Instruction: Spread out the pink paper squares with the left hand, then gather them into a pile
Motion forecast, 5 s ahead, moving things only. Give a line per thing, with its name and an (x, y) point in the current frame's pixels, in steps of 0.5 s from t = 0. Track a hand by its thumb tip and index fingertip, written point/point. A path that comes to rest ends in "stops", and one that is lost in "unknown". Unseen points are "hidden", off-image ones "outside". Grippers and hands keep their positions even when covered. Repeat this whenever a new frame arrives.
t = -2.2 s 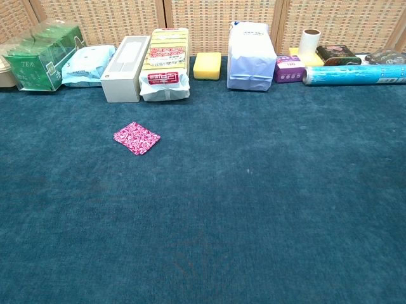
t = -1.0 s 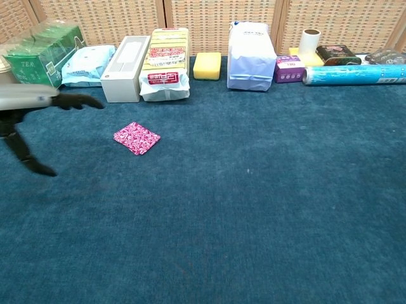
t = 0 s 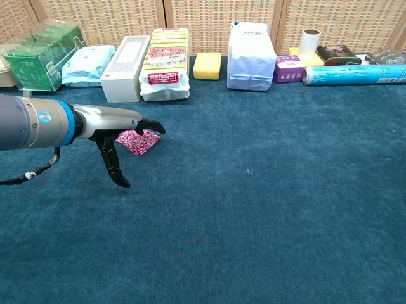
pink patterned paper square: (137, 138) (136, 144) (131, 159) (117, 177) (103, 189) stops
pink patterned paper square: (136, 139) (136, 140) (135, 141) (135, 141) (135, 141) (135, 141) (135, 141) (137, 142) (144, 149) (157, 159) (171, 171)
left robot hand: (129, 186)/(165, 132) (124, 196)/(162, 142) (108, 219)/(156, 161) (85, 236)/(145, 174) (77, 230)/(142, 165) (118, 187)/(163, 129) (116, 182)/(153, 128) (116, 188)/(152, 136) (125, 201)/(163, 148) (139, 217)/(182, 161) (156, 234)/(207, 170)

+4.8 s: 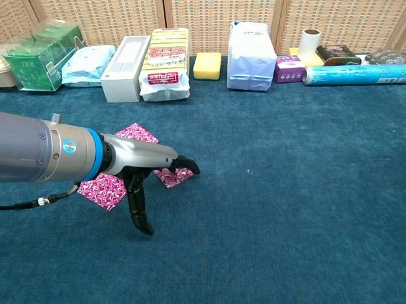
pink patterned paper square: (103, 189) (103, 189) (103, 189) (103, 189) (103, 189) (103, 189) (101, 192) (107, 187) (131, 172) (159, 168) (170, 169)
pink patterned paper square: (169, 168) (174, 175) stops
left robot hand: (152, 234)/(199, 173) (162, 234)/(219, 167) (102, 189)/(145, 143) (75, 198)/(114, 158) (79, 204)/(117, 165) (82, 203)/(117, 167) (84, 203)/(108, 175) (88, 197)/(114, 170) (112, 179)/(140, 154) (141, 173)/(167, 152) (152, 175)/(179, 154)

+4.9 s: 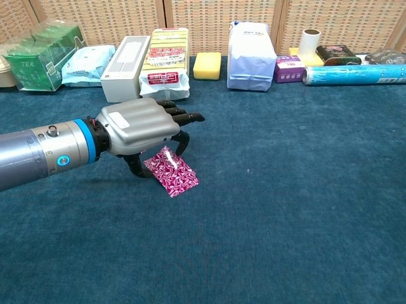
pink patterned paper square: (136, 139) (136, 139) (136, 139) (136, 139) (136, 139) (136, 139) (135, 140) (139, 140) (157, 151) (171, 165) (177, 172)
left robot hand: (152, 175)/(178, 155) (153, 174)/(183, 150) (149, 164)/(182, 136) (122, 145)/(151, 116) (119, 147)/(150, 118) (123, 150)/(152, 123) (125, 151)/(149, 132) (128, 150)/(150, 132) (146, 162)/(169, 143) (160, 176)/(184, 157) (164, 183)/(189, 164)

